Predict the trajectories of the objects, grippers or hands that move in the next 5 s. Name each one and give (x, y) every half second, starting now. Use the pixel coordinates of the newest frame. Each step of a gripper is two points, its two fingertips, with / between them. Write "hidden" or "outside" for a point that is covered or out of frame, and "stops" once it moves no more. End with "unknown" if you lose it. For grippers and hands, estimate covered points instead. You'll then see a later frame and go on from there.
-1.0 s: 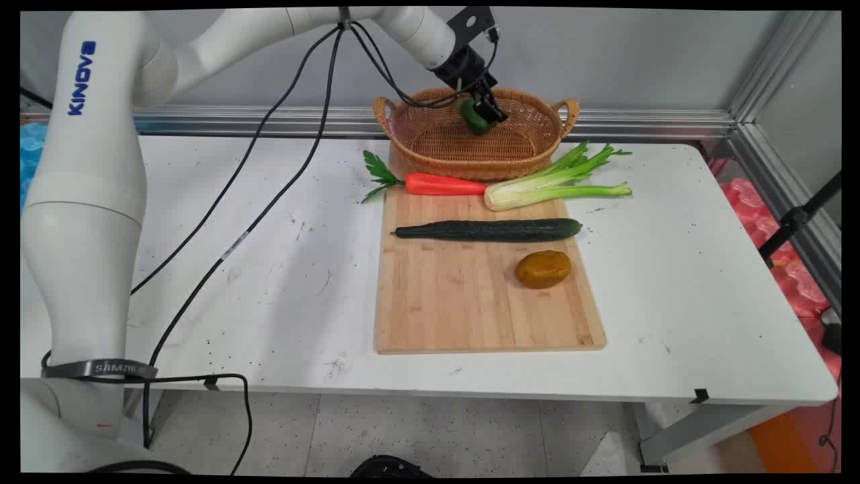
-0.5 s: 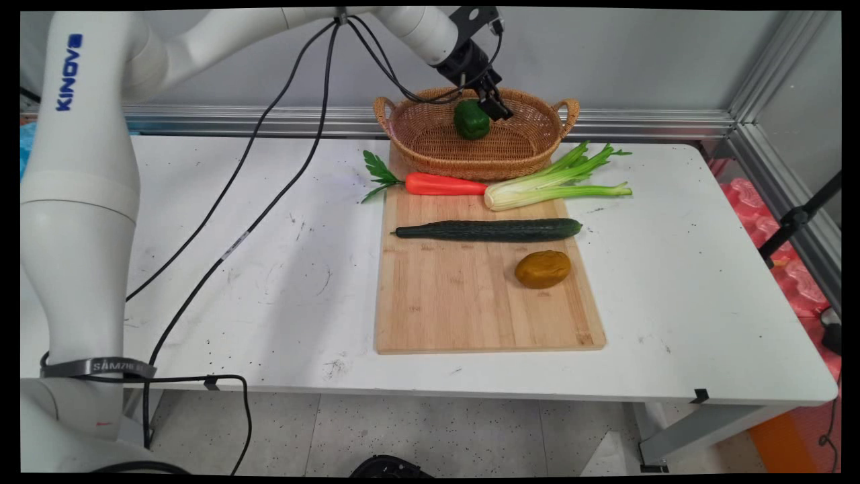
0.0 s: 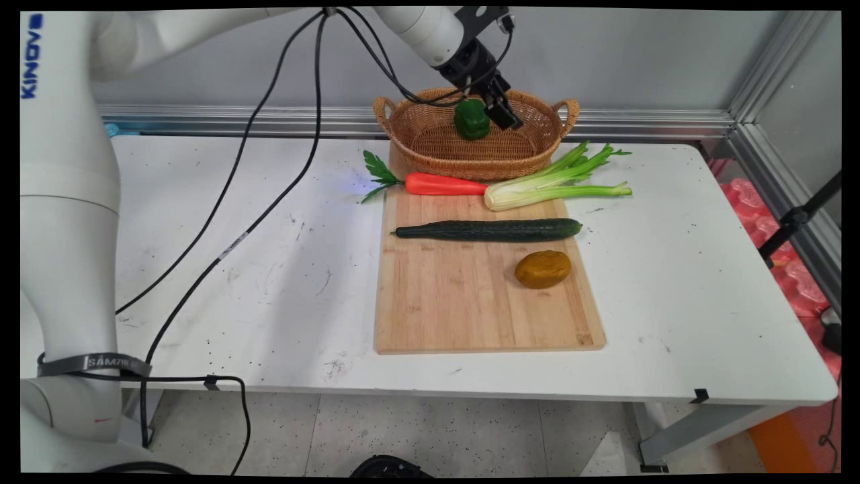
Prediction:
brown potato: (543, 269) (543, 269) (543, 269) (543, 269) (543, 269) (543, 269) (543, 269) (544, 266) (548, 256) (546, 222) (523, 174)
black robot gripper: (516, 126)/(507, 101) (510, 159)/(501, 128) (504, 191)/(496, 155) (498, 232)/(492, 189) (525, 270)/(517, 226) (539, 285)/(531, 241) (546, 293)/(538, 250) (553, 294)/(544, 253) (556, 279)/(549, 247) (556, 242)/(549, 214) (532, 190)/(526, 165)

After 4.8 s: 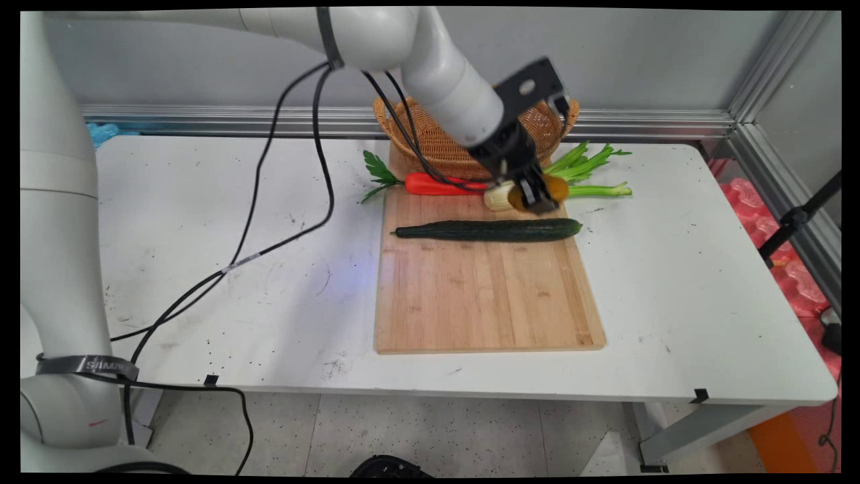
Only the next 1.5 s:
brown potato: (537, 194) (501, 144) (482, 129) (464, 115)
black robot gripper: (547, 210)/(540, 184) (509, 161)/(504, 136) (489, 145)/(486, 122) (471, 131)/(469, 110)

